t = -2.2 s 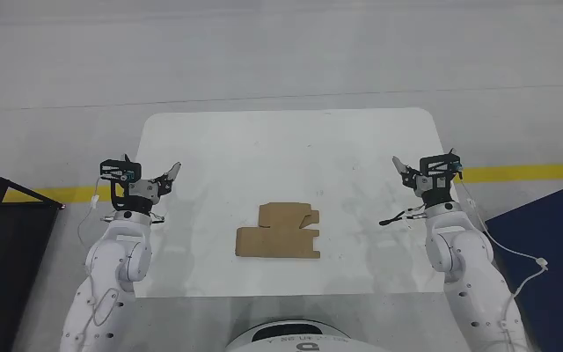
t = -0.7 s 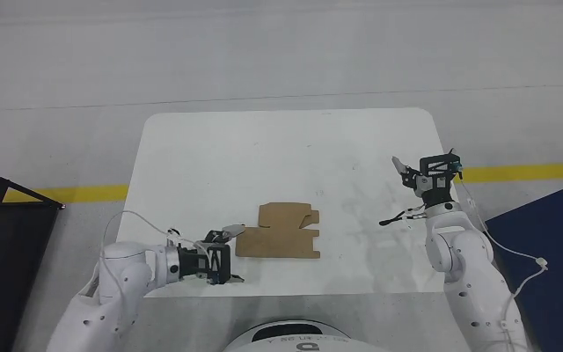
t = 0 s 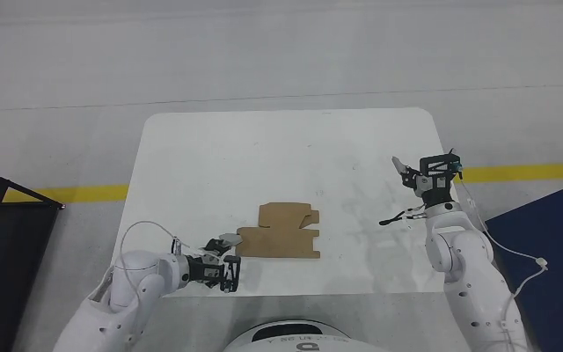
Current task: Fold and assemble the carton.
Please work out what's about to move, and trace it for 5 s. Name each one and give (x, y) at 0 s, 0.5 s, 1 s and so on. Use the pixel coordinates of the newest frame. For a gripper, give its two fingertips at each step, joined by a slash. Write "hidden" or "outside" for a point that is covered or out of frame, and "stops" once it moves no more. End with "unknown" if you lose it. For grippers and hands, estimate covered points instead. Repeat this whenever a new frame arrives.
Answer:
brown cardboard carton: (280, 231) (279, 230) (279, 225) (291, 200) (308, 180) (316, 180) (329, 165) (352, 134) (363, 115) (356, 112) (349, 109)
robot's left gripper: (238, 233)/(232, 284) (250, 234)/(243, 271) (247, 233)/(244, 248) (251, 199)/(251, 199) (274, 177)/(274, 177) (284, 180)/(284, 180) (280, 182)/(280, 183) (190, 151)/(230, 189) (169, 155)/(220, 194) stops
robot's right gripper: (390, 159)/(447, 150) (390, 159)/(447, 150) (390, 159)/(447, 150) (391, 159)/(447, 150) (338, 204)/(385, 157) (311, 213)/(333, 175) (318, 190)/(318, 190) (370, 144)/(371, 143) (387, 129)/(387, 128) (436, 95)/(436, 94) (389, 112)/(389, 112)

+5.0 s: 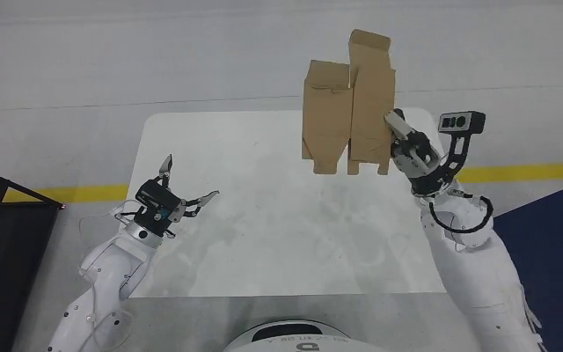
brown cardboard carton: (349, 109) (356, 109) (362, 108) (364, 113) (352, 135) (339, 158) (328, 176) (326, 179) (319, 177) (294, 163) (297, 171)
robot's left gripper: (169, 155)/(220, 194) (169, 155)/(220, 194) (169, 155)/(220, 194) (169, 155)/(220, 194) (169, 155)/(220, 194) (202, 168)/(231, 210) (235, 154)/(211, 185) (292, 167)/(289, 190) (297, 176)/(297, 176) (269, 161)/(269, 161) (278, 165)/(278, 165)
robot's right gripper: (389, 112)/(389, 112) (374, 137)/(373, 137) (381, 118)/(380, 119) (397, 111)/(396, 111) (434, 115)/(434, 115) (388, 141)/(388, 141) (361, 177)/(361, 176) (352, 182)/(352, 182) (349, 186)/(349, 186) (358, 207)/(355, 169) (311, 221)/(323, 172)

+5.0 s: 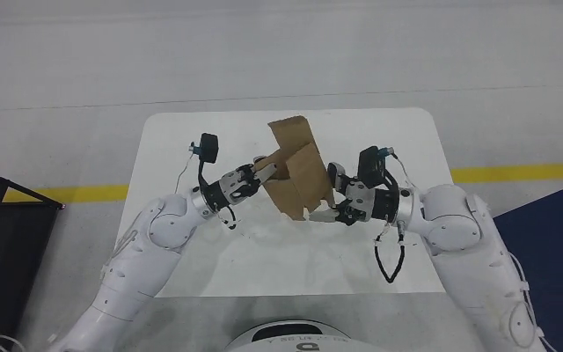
brown cardboard carton: (297, 171) (290, 173) (283, 175) (281, 175) (287, 172) (281, 165) (276, 164) (272, 163) (267, 162) (277, 162) (263, 159)
robot's left gripper: (278, 165)/(278, 165) (275, 157)/(275, 157) (278, 154)/(278, 155) (270, 152)/(270, 152) (270, 153)/(270, 153) (260, 151)/(260, 151) (256, 151)/(256, 151) (257, 143)/(257, 143) (266, 150)/(266, 150) (280, 160)/(280, 160) (273, 154)/(272, 154)
robot's right gripper: (311, 221)/(323, 172) (306, 232)/(311, 175) (287, 249)/(287, 191) (313, 209)/(325, 157) (314, 183)/(340, 141) (313, 177)/(336, 137) (344, 171)/(368, 139) (321, 186)/(347, 147) (294, 190)/(317, 148) (293, 179)/(321, 138) (307, 178)/(334, 136)

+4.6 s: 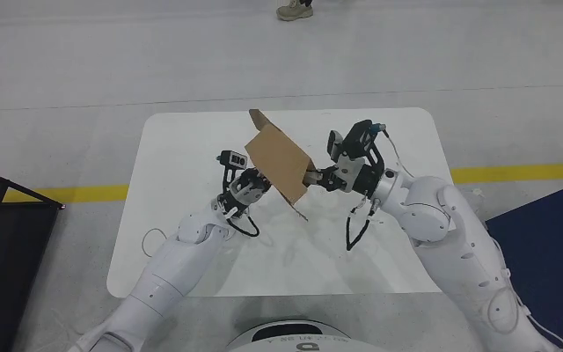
brown cardboard carton: (280, 161) (259, 158) (256, 156) (268, 156) (277, 159) (272, 158) (278, 160) (276, 162) (276, 162) (263, 152) (260, 151)
robot's left gripper: (279, 159)/(279, 159) (271, 155)/(271, 155) (271, 154)/(271, 154) (282, 155)/(282, 155) (290, 160)/(290, 160) (283, 158)/(283, 158) (286, 161)/(286, 161) (285, 163)/(285, 163) (287, 165)/(286, 164) (268, 157)/(268, 156) (269, 150)/(269, 150)
robot's right gripper: (294, 177)/(324, 138) (313, 178)/(339, 135) (317, 181)/(341, 138) (301, 191)/(325, 145) (283, 184)/(313, 141) (297, 172)/(327, 130) (280, 191)/(315, 132) (264, 187)/(300, 135) (271, 180)/(308, 136) (303, 197)/(315, 138) (270, 234)/(288, 171)

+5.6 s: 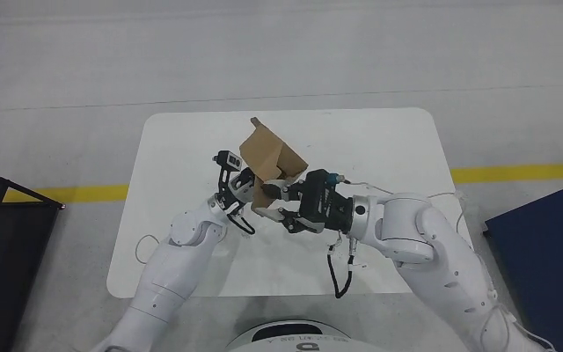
brown cardboard carton: (272, 160) (260, 154) (251, 147) (254, 147) (258, 153) (258, 155) (259, 158) (259, 161) (259, 163) (265, 168) (270, 172)
robot's left gripper: (279, 159)/(279, 158) (266, 154)/(266, 154) (252, 146)/(252, 146) (260, 148)/(259, 148) (265, 156)/(265, 156) (262, 161)/(261, 161) (263, 162)/(262, 162) (263, 161)/(263, 161) (264, 162)/(264, 162) (272, 169)/(271, 169) (278, 173)/(278, 173)
robot's right gripper: (255, 217)/(264, 184) (256, 217)/(271, 170) (250, 217)/(278, 159) (240, 206)/(260, 163) (241, 202)/(255, 171) (248, 196)/(259, 175) (259, 190)/(272, 166) (267, 190)/(290, 150) (265, 204)/(300, 143) (266, 201)/(298, 145) (271, 193)/(303, 142)

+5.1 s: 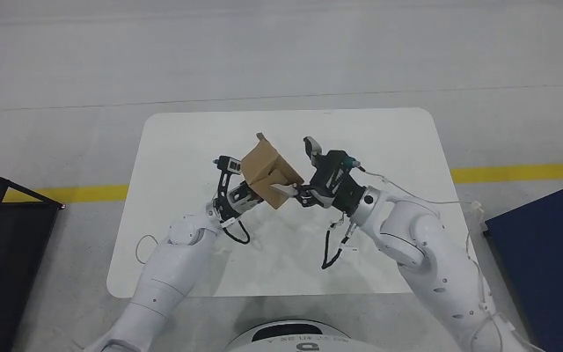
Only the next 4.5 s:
brown cardboard carton: (271, 173) (271, 173) (270, 173) (267, 171) (272, 165) (284, 160) (287, 170) (290, 179) (293, 184) (295, 183)
robot's left gripper: (279, 174)/(279, 174) (281, 175)/(280, 175) (281, 175)/(281, 175) (273, 168)/(273, 168) (272, 161)/(272, 161) (270, 153)/(271, 153) (277, 158)/(279, 159) (249, 154)/(278, 160) (214, 167)/(215, 165) (222, 178)/(219, 176)
robot's right gripper: (271, 191)/(304, 141) (270, 194)/(303, 144) (270, 197)/(304, 145) (282, 192)/(323, 136) (296, 188)/(337, 134) (317, 184)/(358, 139) (321, 187)/(361, 151) (328, 186)/(364, 157) (296, 197)/(329, 176) (294, 196)/(319, 182)

